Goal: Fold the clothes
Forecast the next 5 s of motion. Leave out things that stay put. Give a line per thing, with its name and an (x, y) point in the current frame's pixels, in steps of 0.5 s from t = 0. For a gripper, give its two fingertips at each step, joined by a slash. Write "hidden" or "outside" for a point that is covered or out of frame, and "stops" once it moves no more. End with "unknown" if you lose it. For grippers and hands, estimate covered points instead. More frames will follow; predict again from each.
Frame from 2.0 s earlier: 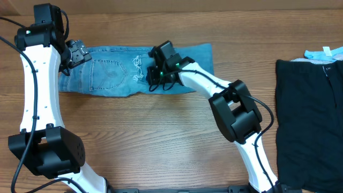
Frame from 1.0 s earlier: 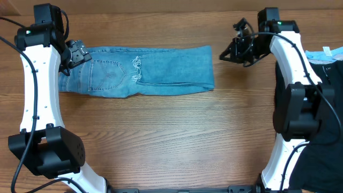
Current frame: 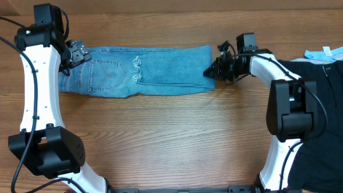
blue denim jeans: (136, 71) (136, 71) (136, 71) (136, 71) (136, 71) (132, 72) (128, 72) (125, 72) (195, 64) (175, 59) (163, 61)
robot's right gripper: (205, 75)/(205, 75) (208, 54)/(208, 54) (207, 46)/(207, 46) (209, 51)/(209, 51) (221, 55)/(232, 59) (208, 69)/(214, 72) (196, 74)/(199, 74) (197, 73)/(197, 73) (265, 53)/(265, 53) (195, 35)/(195, 35) (151, 40)/(151, 40)

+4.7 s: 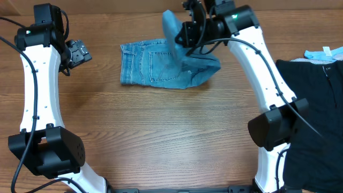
blue denim jeans: (168, 61) (160, 62) (156, 62) (153, 62) (152, 63) (150, 64) (150, 64) (152, 64) (153, 64) stops
robot's right gripper: (176, 41)/(176, 41) (138, 45)/(138, 45) (122, 39)/(133, 39) (163, 65)/(163, 65) (151, 69)/(151, 69) (124, 88)/(124, 88) (187, 73)/(187, 73) (195, 68)/(195, 68) (191, 65)/(191, 65) (179, 45)/(179, 45) (213, 1)/(230, 5)

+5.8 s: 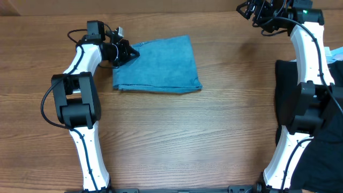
blue denim jeans: (156, 65) (157, 65) (158, 65) (159, 65) (172, 81) (174, 82) (171, 81) (137, 73) (70, 69) (15, 72) (15, 74)
robot's left gripper: (138, 53)/(138, 53) (113, 57)/(133, 48) (140, 37)/(144, 37) (129, 44)/(129, 44) (133, 81)/(135, 81) (138, 65)/(158, 70) (141, 80)/(155, 84) (122, 78)/(123, 78) (11, 95)/(15, 94) outside/(9, 66) (11, 51)/(11, 51)

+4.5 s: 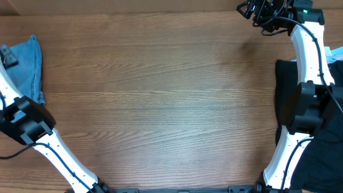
blue denim jeans: (15, 72) (15, 74) (13, 80) (33, 76) (40, 73) stops
robot's left gripper: outside/(9, 66) (11, 51)/(11, 51) (32, 55)/(32, 55) (61, 53)/(61, 53) (35, 63)/(36, 63) (19, 91)/(19, 91) (44, 104)/(44, 104) (16, 71)/(16, 71) (5, 90)/(5, 90) outside (16, 88)/(16, 88)

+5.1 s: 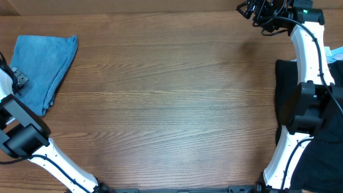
robot's left gripper: (15, 88)/(15, 88) (37, 78)/(37, 78) (19, 80)/(19, 80) outside (14, 91)/(14, 91) outside/(1, 36) (17, 46)/(36, 25) stops
robot's right gripper: (237, 10)/(253, 19) (237, 10)/(253, 19) (237, 10)/(253, 19) (237, 10)/(253, 19) (237, 10)/(253, 19) (237, 10)/(253, 19) (237, 10)/(253, 19) outside/(267, 1) (286, 43)/(327, 30) (253, 99)/(284, 91) (245, 108)/(272, 99)

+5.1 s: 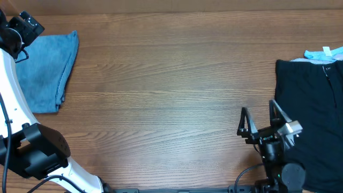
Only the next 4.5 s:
robot's left gripper: (17, 46)/(37, 25) (17, 46)/(37, 25) (17, 46)/(37, 25) outside (56, 89)/(89, 78) (87, 111)/(110, 103) (83, 111)/(111, 107) (86, 114)/(115, 112) stops
robot's right gripper: (244, 107)/(270, 100) (241, 109)/(266, 108) stops

